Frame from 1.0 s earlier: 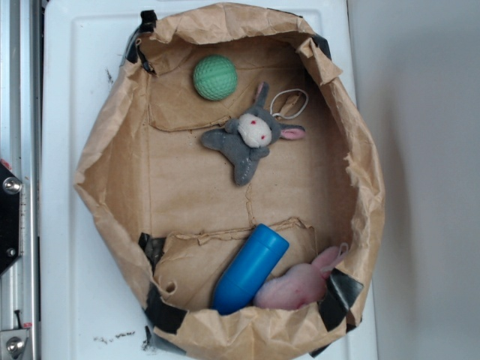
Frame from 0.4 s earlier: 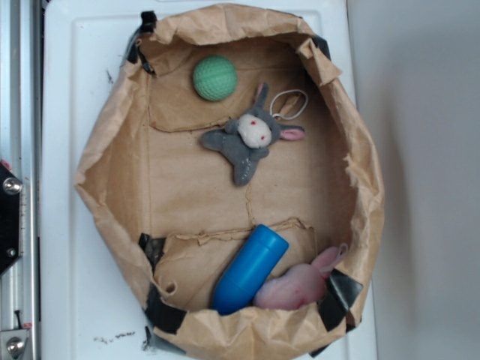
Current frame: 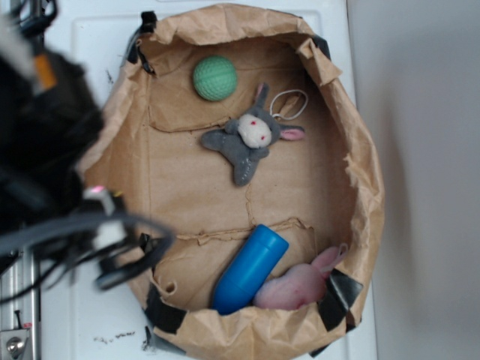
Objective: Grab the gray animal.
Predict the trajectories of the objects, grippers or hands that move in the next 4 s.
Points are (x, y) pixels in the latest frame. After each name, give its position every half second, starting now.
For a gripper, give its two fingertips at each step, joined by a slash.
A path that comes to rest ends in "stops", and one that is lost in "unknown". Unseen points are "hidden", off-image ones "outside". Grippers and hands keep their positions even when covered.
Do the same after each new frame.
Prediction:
gray plush donkey: (247, 138) (247, 138) (247, 138) (247, 138) (247, 138) (256, 142) (256, 137) (243, 122) (245, 107)
black robot gripper: (73, 150)/(105, 229) (185, 104)/(213, 179) (211, 101)/(236, 173) (224, 108)/(247, 176) (233, 112)/(253, 175) (246, 122)/(260, 172) (247, 126)/(256, 155) (232, 111)/(242, 140) (230, 96)/(241, 126)

